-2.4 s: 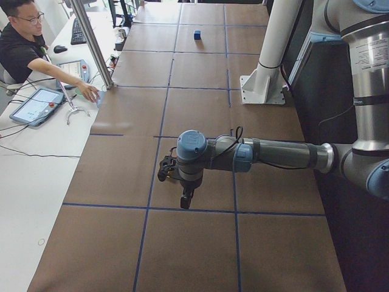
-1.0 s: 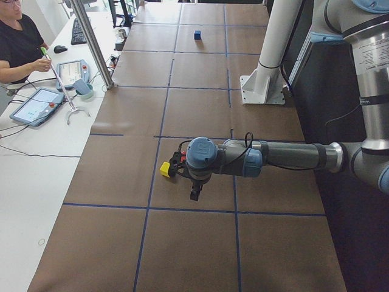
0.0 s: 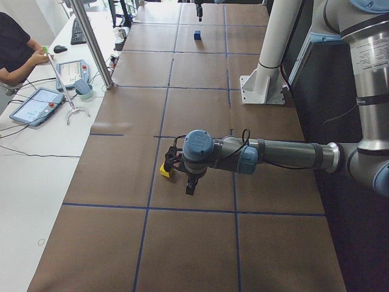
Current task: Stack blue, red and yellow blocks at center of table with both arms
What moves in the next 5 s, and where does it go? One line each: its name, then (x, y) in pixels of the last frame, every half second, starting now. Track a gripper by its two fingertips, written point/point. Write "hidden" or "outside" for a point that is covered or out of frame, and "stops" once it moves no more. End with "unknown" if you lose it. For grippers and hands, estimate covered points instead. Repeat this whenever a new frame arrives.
blue block: (198, 35) (198, 35) (197, 35) (196, 35) (195, 35) (193, 44) (192, 61) (193, 75) (194, 83) (195, 85) (197, 86)
robot's right gripper: (200, 22)/(198, 17) (201, 31)/(199, 26) (200, 34)/(199, 29) (198, 36)/(198, 31) (198, 36)/(198, 33) (191, 42)/(192, 40) (192, 65)/(194, 62) (191, 81)/(193, 77) (195, 85)/(196, 81) (197, 87)/(198, 82) (197, 87)/(198, 80)

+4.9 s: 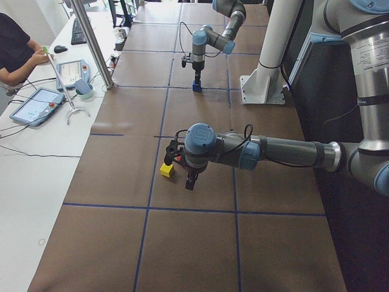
red block: (183, 159) (183, 159) (183, 159) (183, 159) (183, 159) (183, 159) (183, 159) (183, 159) (186, 132) (189, 99) (193, 81)
robot's left gripper: (191, 184)/(197, 164) (185, 177)/(193, 158) (180, 157)/(186, 140) (186, 157)/(185, 141) (184, 160)/(180, 146) (184, 162)/(177, 149) (188, 163)/(181, 151) (189, 165)/(183, 155) (181, 135)/(178, 128) (187, 97)/(187, 90) (200, 82)/(200, 76)
robot's right gripper: (197, 88)/(198, 80) (195, 75)/(196, 68) (197, 61)/(198, 55) (198, 61)/(200, 55) (200, 63)/(201, 57) (200, 63)/(201, 57) (200, 63)/(201, 57) (200, 62)/(201, 56) (199, 58)/(200, 53) (197, 47)/(198, 42) (195, 37)/(196, 31)

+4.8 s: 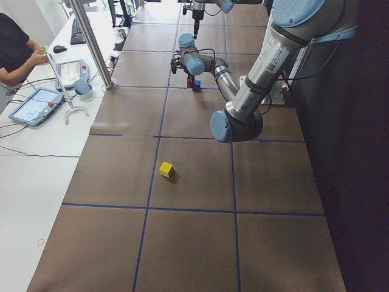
red block: (191, 82) (195, 79) (199, 76) (198, 77) (196, 78) stops
robot's left gripper: (193, 88)/(193, 81) (203, 80)/(204, 74) (200, 80)/(201, 75) (199, 82)/(199, 77) (197, 83)/(197, 77) (196, 83)/(197, 78) (197, 83)/(197, 78) (197, 84)/(197, 78) (197, 82)/(198, 75) (189, 77)/(190, 68) (172, 96)/(176, 86)

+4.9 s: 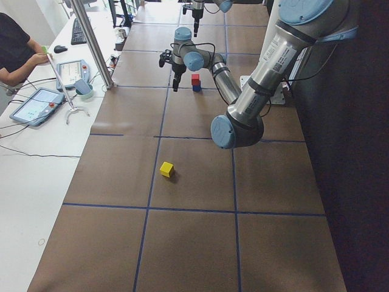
yellow block: (167, 170) (167, 170) (167, 170) (167, 170) (167, 170) (167, 170) (168, 164) (174, 138) (180, 113) (189, 91) (199, 74)
robot's left gripper: (175, 93)/(178, 83) (156, 128)/(165, 118) (154, 159)/(163, 146) (161, 171)/(169, 157) (165, 177)/(171, 162) (164, 176)/(171, 161) (164, 176)/(169, 164) (163, 167)/(167, 159) (173, 126)/(174, 117) (190, 88)/(190, 81) (201, 74)/(200, 68)
robot's right gripper: (195, 37)/(196, 31) (195, 37)/(196, 31) (196, 37)/(196, 31) (196, 37)/(197, 31) (196, 37)/(197, 31) (196, 37)/(197, 31) (196, 37)/(197, 31) (196, 37)/(197, 31) (196, 34)/(197, 28) (194, 29)/(196, 23) (195, 26)/(196, 20)

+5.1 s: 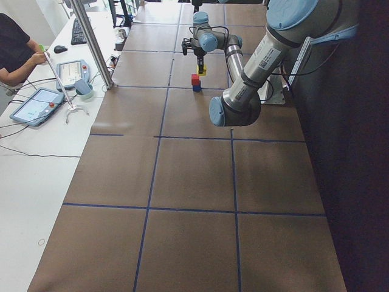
robot's left gripper: (201, 74)/(200, 68) (198, 74)/(197, 69) (197, 74)/(196, 69) (196, 75)/(196, 70) (195, 76)/(195, 70) (195, 76)/(195, 70) (195, 74)/(194, 64) (196, 80)/(196, 68) (200, 103)/(203, 91) (192, 129)/(200, 116) (178, 172)/(189, 155)
robot's right gripper: (195, 25)/(196, 20) (195, 25)/(196, 20) (195, 26)/(196, 20) (195, 26)/(196, 20) (195, 26)/(196, 20) (195, 26)/(196, 21) (195, 26)/(196, 21) (194, 22)/(195, 16) (198, 12)/(198, 7) (201, 0)/outside outside

